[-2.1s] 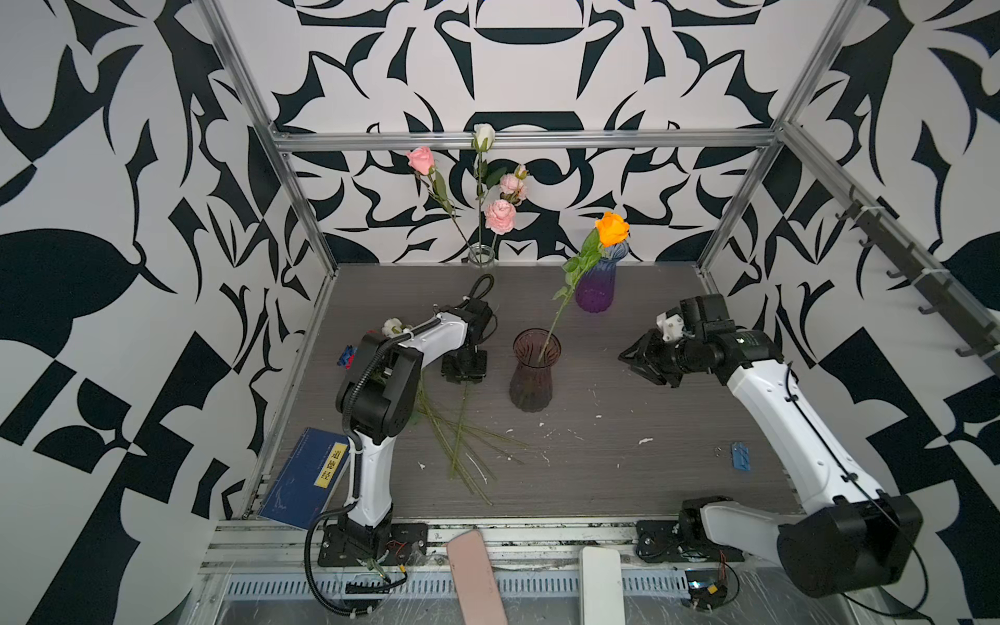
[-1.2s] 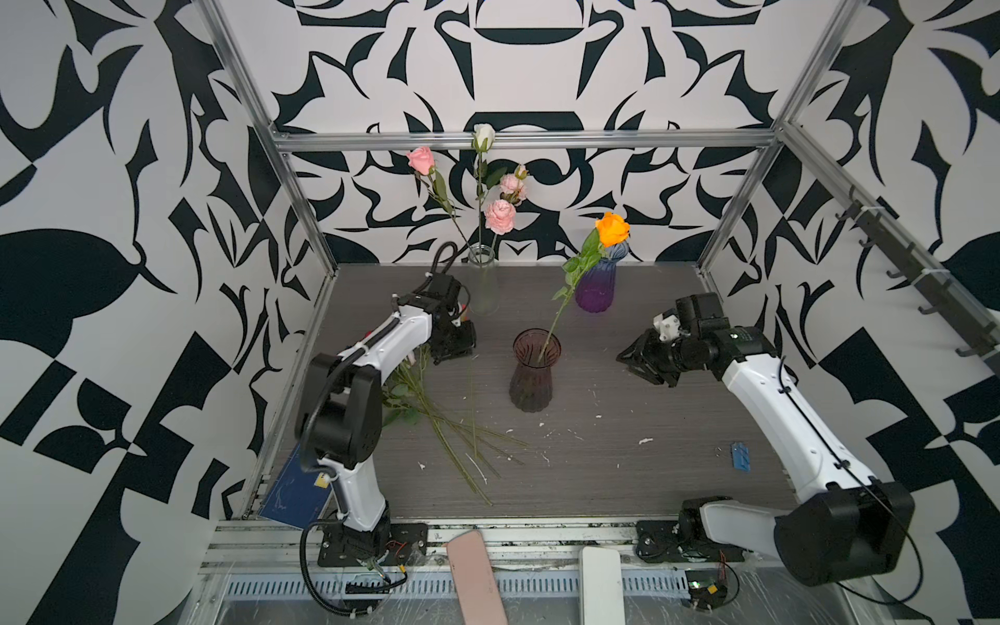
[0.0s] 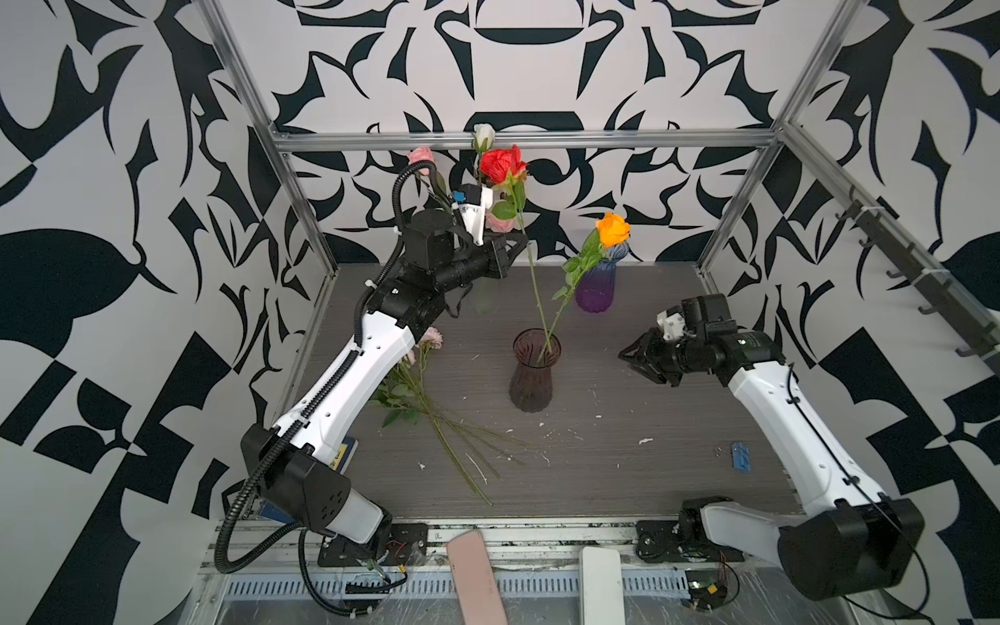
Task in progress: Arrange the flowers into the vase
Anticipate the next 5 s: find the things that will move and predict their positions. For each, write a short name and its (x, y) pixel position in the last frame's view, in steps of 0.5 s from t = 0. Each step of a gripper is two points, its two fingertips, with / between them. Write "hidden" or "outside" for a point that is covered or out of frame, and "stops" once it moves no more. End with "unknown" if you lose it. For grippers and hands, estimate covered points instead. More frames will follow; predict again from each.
red rose with short stem: (516, 227) (528, 273) (539, 294) stops
purple and blue glass vase: (600, 275) (600, 275) (600, 275) (600, 275) (600, 275) (600, 273) (598, 269) (661, 294) (678, 319) stops
robot's left gripper: (527, 240)/(528, 240) (535, 265)/(537, 266) (521, 274)/(547, 288) (469, 293)/(511, 308) (439, 311)/(482, 317) (452, 309)/(494, 320) (456, 288)/(499, 301) (471, 286)/(511, 301) (480, 288)/(518, 300) (477, 293)/(515, 304) (482, 301)/(518, 306)
robot's right gripper: (620, 355)/(630, 364) (619, 354)/(628, 364) (619, 339)/(628, 350) (635, 253)/(643, 264) (627, 238)/(633, 249) (612, 247)/(617, 256) (619, 259)/(621, 262) (680, 283)/(683, 285) (701, 308)/(703, 311) (700, 285)/(712, 301) (614, 313)/(627, 325)

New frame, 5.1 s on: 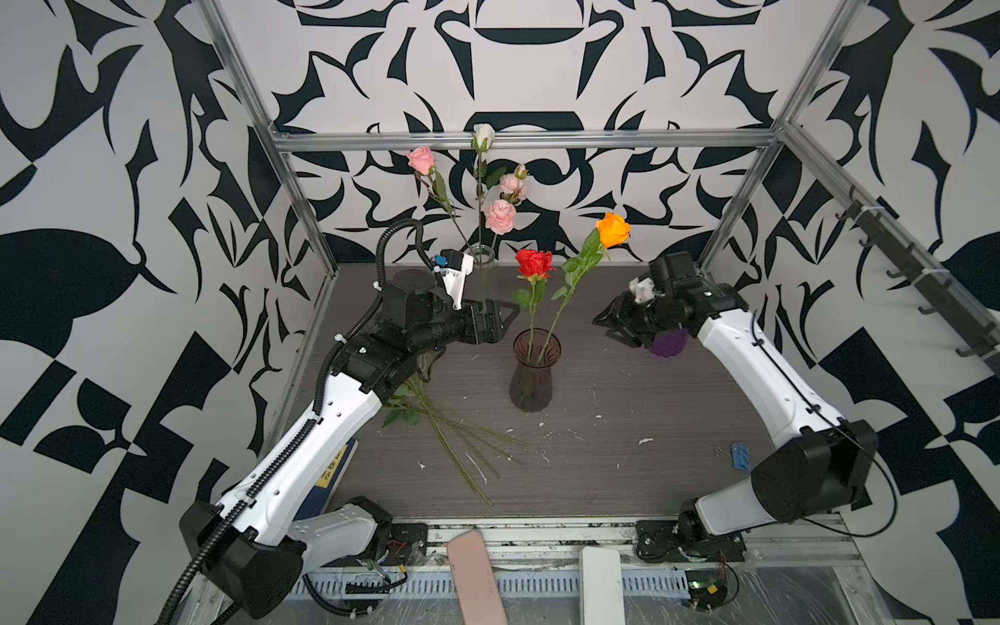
robot's left gripper: (483, 306)/(518, 309) (445, 360)/(470, 344) (425, 387)/(449, 377) (417, 380)/(437, 374) (418, 384)/(433, 379) (428, 377)/(429, 377) (424, 361)/(435, 356) (429, 381)/(438, 377) (425, 381)/(435, 376) (423, 384)/(432, 380) (431, 386)/(432, 385)
robot's right gripper: (595, 321)/(607, 332) (575, 337)/(585, 348) (589, 346)/(598, 357) (601, 339)/(610, 350) (606, 335)/(614, 346) stops

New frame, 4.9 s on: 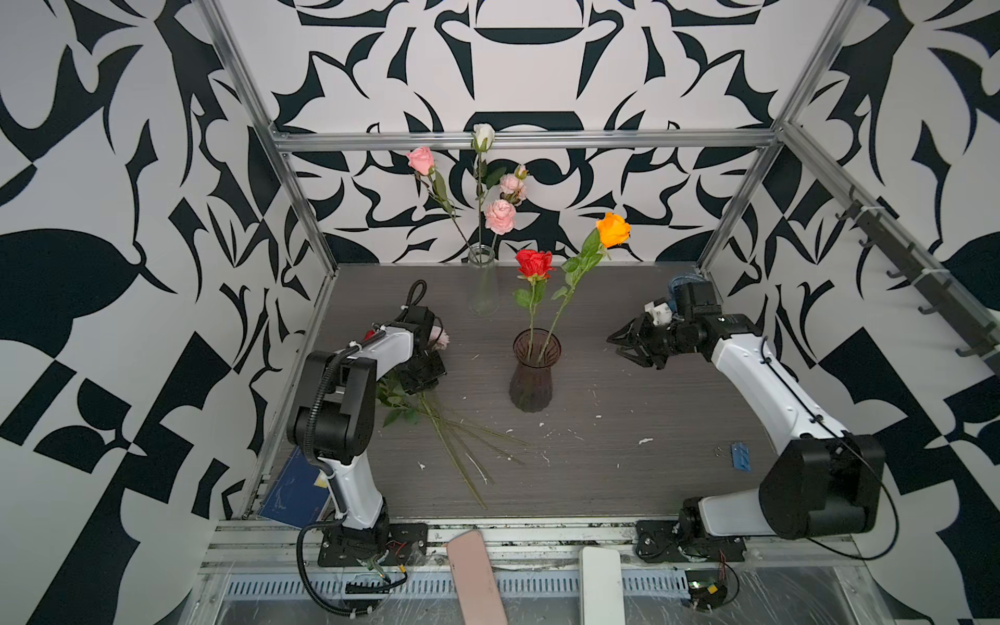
white rose: (425, 395) (419, 308) (419, 208) (465, 187) (507, 216) (520, 276) (534, 278) (517, 278) (517, 278) (517, 278) (559, 280)
robot's left gripper: (431, 387)/(433, 386) (421, 298)/(422, 297) (429, 194)/(430, 193) (487, 202)/(489, 202) (526, 239)/(527, 240) (521, 272)/(553, 280) (472, 334)/(505, 335) (473, 345)/(505, 340) stops
robot's right gripper: (609, 339)/(617, 350) (609, 339)/(617, 350) (609, 338)/(617, 349) (609, 339)/(617, 350) (610, 339)/(617, 350) (609, 339)/(617, 350) (579, 338)/(586, 348) (560, 346)/(568, 355) (553, 346)/(560, 354) stops

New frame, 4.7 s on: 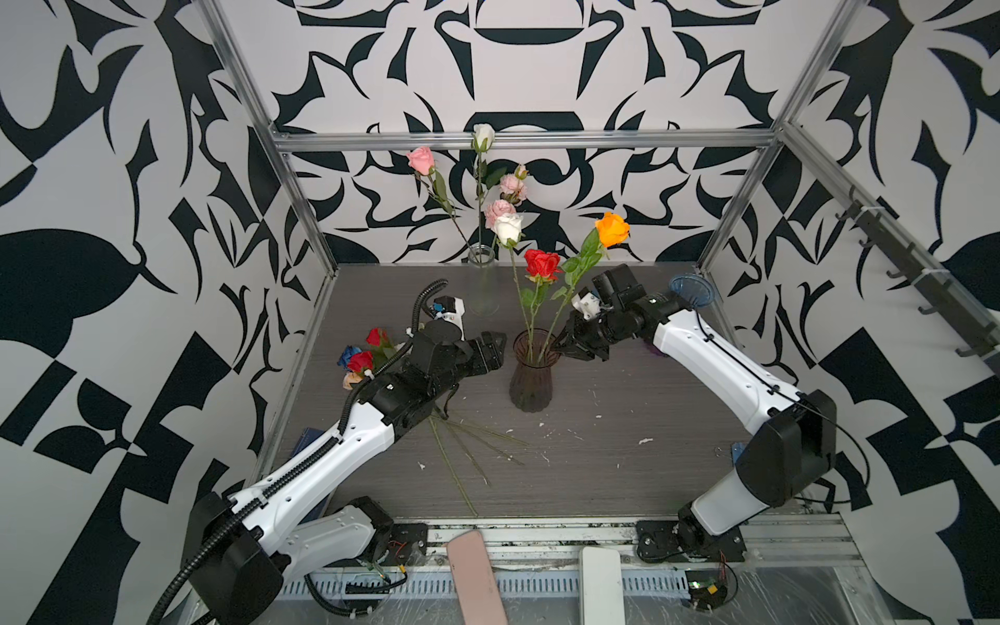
red rose with short stem: (536, 295) (562, 288) (599, 248) (612, 230) (623, 232) stops
white rose: (517, 278) (584, 275) (620, 234) (632, 216) (640, 217) stops
orange rose: (583, 273) (602, 277) (641, 236) (649, 216) (657, 218) stops
brown glass vase: (534, 370) (533, 357) (572, 312) (586, 289) stops
purple and blue glass vase: (677, 316) (677, 316) (677, 316) (677, 316) (677, 316) (677, 316) (677, 316) (677, 316) (676, 314) (668, 312) (634, 312)
robot's left gripper: (474, 343)/(505, 337) (472, 342)/(504, 336) (464, 344)/(499, 337) (454, 346)/(490, 342) (446, 353)/(484, 350) (448, 354)/(486, 351) (462, 351)/(498, 346) (466, 350)/(500, 344) (459, 350)/(494, 343) stops
robot's right gripper: (551, 348)/(557, 351) (555, 344)/(557, 345) (596, 291)/(598, 293) (608, 273)/(610, 274) (609, 267)/(617, 272) (615, 259)/(624, 266) (679, 284)/(688, 293) (699, 290)/(715, 306) (703, 292)/(714, 305) (694, 303)/(695, 305) (653, 303)/(656, 305)

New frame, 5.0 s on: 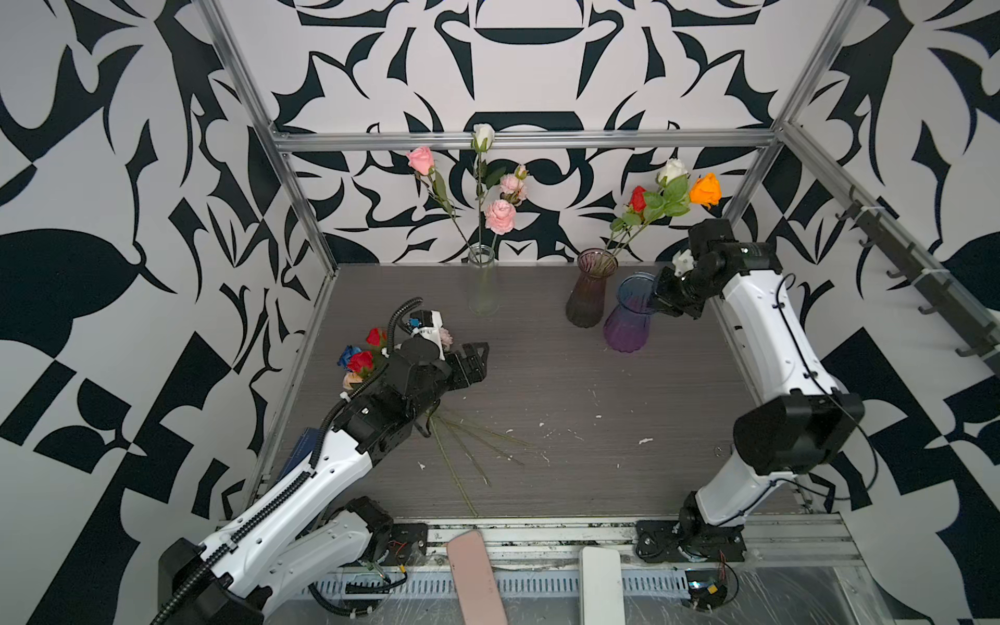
purple and blue glass vase: (631, 312) (550, 356) (545, 364) (545, 366) (541, 371) stops
robot's left gripper: (452, 354)/(487, 346) (447, 365)/(479, 349) (439, 374)/(470, 355) (440, 377)/(470, 358) (443, 379)/(473, 360) (427, 368)/(446, 351) (417, 381)/(438, 364) (412, 381)/(432, 366) (411, 384)/(425, 372) (413, 385)/(422, 377) (412, 395)/(419, 388)
robot's right gripper: (650, 304)/(653, 306) (569, 343)/(572, 344) (560, 350)/(563, 351) (562, 352)/(565, 352) (554, 355)/(559, 356) (551, 340)/(561, 341) (621, 323)/(632, 336) (638, 347)/(657, 360) (661, 359)/(677, 371) (657, 360)/(671, 371) (652, 360)/(665, 372)

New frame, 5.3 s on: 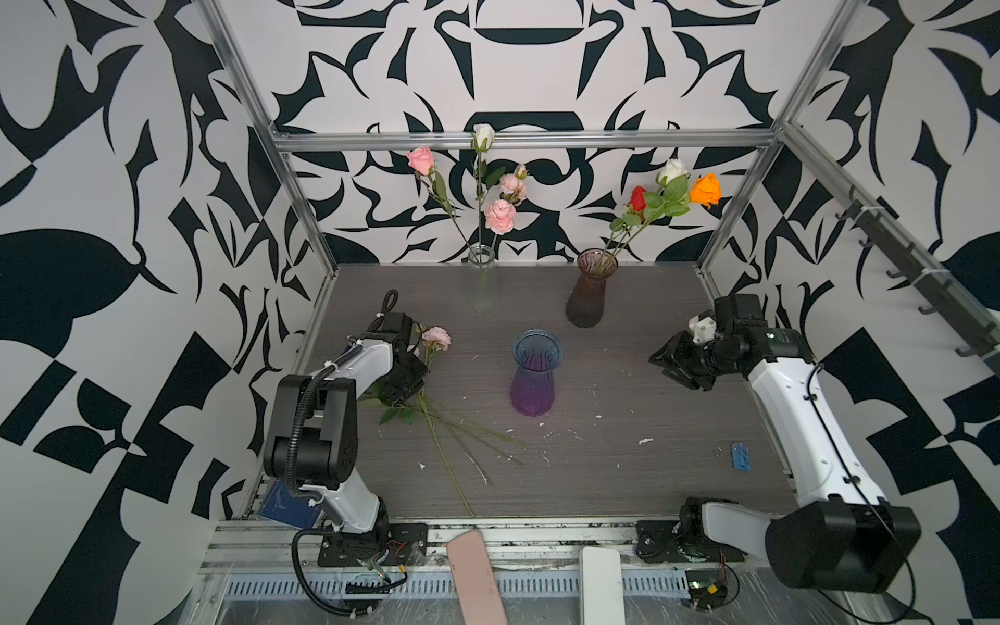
red rose with long stem: (413, 392) (403, 342) (398, 285) (431, 236) (512, 217) (589, 307) (603, 334) (603, 327) (603, 320) stops
robot's left gripper: (415, 392)/(417, 390) (413, 355)/(414, 354) (404, 284)/(405, 282) (420, 240)/(421, 239) (518, 235)/(520, 235) (548, 270)/(577, 292) (445, 304)/(476, 304) (419, 371)/(436, 357) (421, 388)/(439, 374) (420, 421)/(432, 403) (419, 423)/(424, 413)
robot's right gripper: (651, 359)/(664, 371) (642, 351)/(653, 364) (611, 339)/(621, 351) (608, 333)/(617, 345) (607, 331)/(616, 343) (608, 330)/(617, 342) (607, 332)/(616, 345) (606, 333)/(614, 345) (606, 340)/(614, 352) stops

